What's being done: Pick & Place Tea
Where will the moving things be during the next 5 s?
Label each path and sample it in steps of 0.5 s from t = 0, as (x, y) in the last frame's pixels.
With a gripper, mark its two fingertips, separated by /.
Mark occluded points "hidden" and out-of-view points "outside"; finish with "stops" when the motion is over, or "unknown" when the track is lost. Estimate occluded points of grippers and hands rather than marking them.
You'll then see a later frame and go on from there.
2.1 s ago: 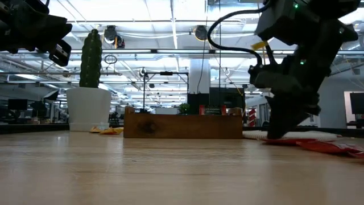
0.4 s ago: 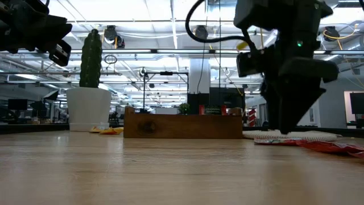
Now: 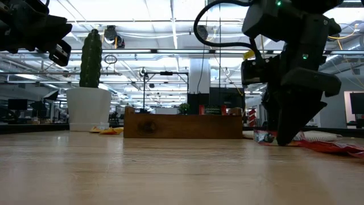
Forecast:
red tea packet: (279, 138) (279, 138) (286, 137) (249, 105) (219, 81) (214, 90) (211, 97) (211, 106) (213, 117) stops
robot's right gripper: (283, 150)/(275, 146) (290, 154)/(282, 150) (287, 144)/(285, 144) (237, 102)/(237, 102) (215, 83)/(215, 83) (207, 93)/(208, 93) (205, 93)/(209, 93) (205, 94)/(210, 95) (200, 80)/(204, 78) (207, 80)/(202, 78) (207, 98)/(201, 98)

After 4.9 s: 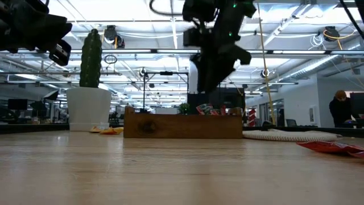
wooden box: (183, 125) (185, 125) (188, 125) (189, 125) stops
white coiled rope: (289, 136) (291, 136) (293, 136) (295, 136) stops
robot's right gripper: (208, 95)/(202, 94) (199, 100)/(193, 99) (206, 111)/(199, 111) (214, 113)/(207, 111) (214, 108)/(209, 106) (207, 98)/(206, 97) (210, 99)/(203, 98) (208, 99)/(202, 98) (213, 108)/(207, 106) (212, 108)/(205, 106) (216, 114)/(209, 112)

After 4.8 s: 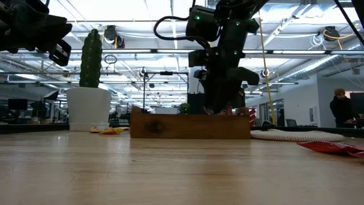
red tea packet: (220, 118) (220, 115) (221, 111) (220, 108) (216, 106) (215, 109) (215, 113) (214, 113) (214, 116) stops
wooden box: (191, 125) (191, 125) (192, 125) (192, 125) (188, 125) (183, 125) stops
robot's right gripper: (215, 114)/(209, 111) (215, 114)/(211, 112) (213, 109)/(213, 109) (212, 99)/(212, 99) (211, 97)/(211, 97) (210, 98)/(210, 98) (211, 103)/(211, 103) (211, 103)/(211, 103) (203, 100)/(205, 98) (212, 67)/(215, 63) (327, 64)/(302, 76)

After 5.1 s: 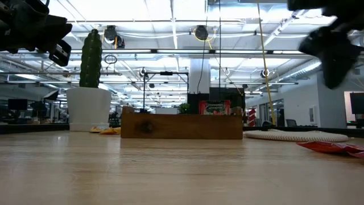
red tea packet: (330, 147) (330, 147) (330, 147) (330, 147) (302, 145) (261, 143) (255, 142) stops
red tea packet: (362, 154) (362, 154) (362, 154) (362, 153) (352, 150) (336, 148) (333, 147) (333, 147) (333, 147) (333, 147) hidden
robot's right gripper: outside/(333, 88) outside outside outside outside (265, 122)/(252, 121) (297, 97)/(296, 101) (332, 122)/(330, 130) (344, 131)/(344, 131) outside outside

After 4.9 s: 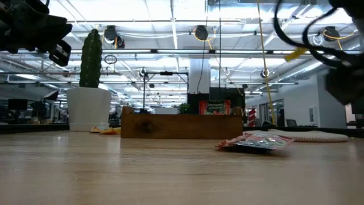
red tea packet: hidden hidden hidden (334, 146) (342, 147) (345, 151) (345, 152) (345, 152) (344, 150) (340, 145) (334, 146)
white coiled rope: (296, 136) (293, 136) (291, 136) stops
robot's right gripper: outside outside (322, 142)/(322, 142) (298, 104)/(298, 104) (314, 144)/(314, 144) outside (353, 66)/(352, 66) outside/(292, 37) outside/(344, 134) outside/(354, 150) outside/(336, 153)

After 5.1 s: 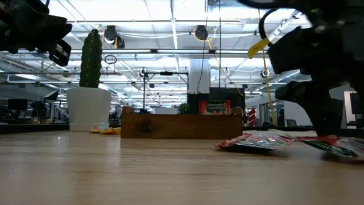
red tea packet: (333, 146) (324, 145) (293, 88) (243, 91) (203, 94) (207, 99) (211, 105) (221, 114) (224, 116) stops
robot's right gripper: outside/(347, 161) outside (295, 93)/(295, 93) (226, 85)/(226, 85) (211, 98)/(211, 98) (216, 105)/(217, 105) (214, 107)/(219, 103) (212, 98)/(217, 92) (217, 53)/(219, 49) (223, 81)/(223, 81) (223, 120)/(223, 120)

